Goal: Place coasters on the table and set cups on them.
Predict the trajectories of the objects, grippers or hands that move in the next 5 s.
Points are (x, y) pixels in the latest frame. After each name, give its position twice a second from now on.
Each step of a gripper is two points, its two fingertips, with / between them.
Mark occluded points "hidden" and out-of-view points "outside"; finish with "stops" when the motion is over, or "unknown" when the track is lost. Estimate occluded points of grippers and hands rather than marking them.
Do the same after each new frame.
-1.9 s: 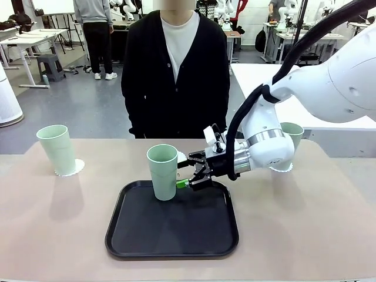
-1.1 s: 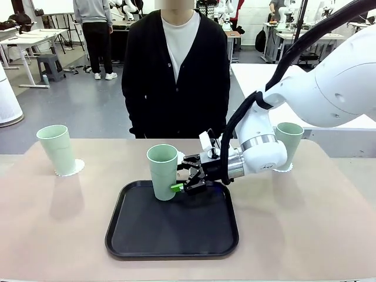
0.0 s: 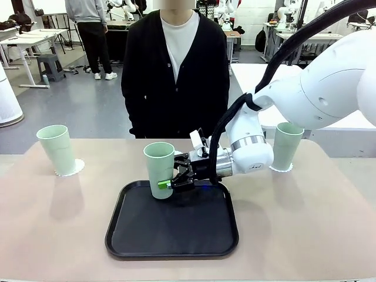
light green cup: (160, 170) (160, 170) (152, 139) (158, 127) (165, 115) (170, 110) (174, 109) (177, 107) (176, 113) (175, 123) (173, 130)
robot's right gripper: (155, 177)/(155, 179) (158, 170)/(158, 185) (150, 141)/(150, 156) (150, 126)/(148, 141) (156, 121)/(154, 135) (179, 107)/(179, 117) (174, 111)/(176, 120) (175, 111)/(176, 120) (172, 117)/(175, 127) (171, 125)/(175, 136) (169, 133)/(173, 144)

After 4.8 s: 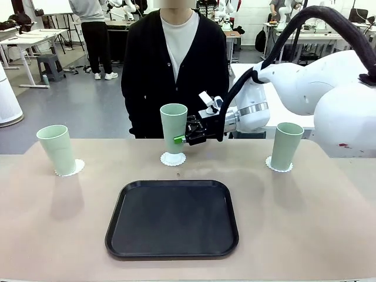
light green cup: (174, 128) (173, 134) (172, 137) (171, 138) (171, 139) stops
robot's right gripper: (170, 130)/(174, 141) (169, 135)/(172, 146) (169, 138)/(172, 148) (168, 140)/(171, 150) (168, 141)/(171, 150) (169, 142)/(172, 152) (168, 141)/(171, 151) (168, 141)/(172, 151) (169, 140)/(173, 151) (169, 142)/(174, 153) (171, 145)/(176, 155)

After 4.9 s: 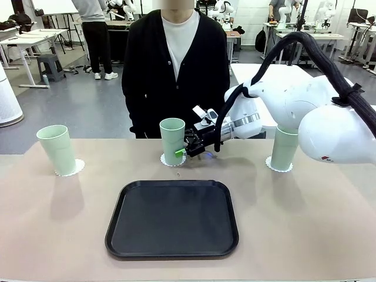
robot's right gripper: (170, 144)/(175, 155) (173, 146)/(178, 155) (181, 143)/(187, 153) (191, 137)/(195, 148) (212, 114)/(207, 125) (247, 98)/(227, 109) (246, 98)/(223, 109) (248, 98)/(225, 109) (247, 98)/(224, 108) (310, 122)/(290, 106) (348, 163)/(342, 141)

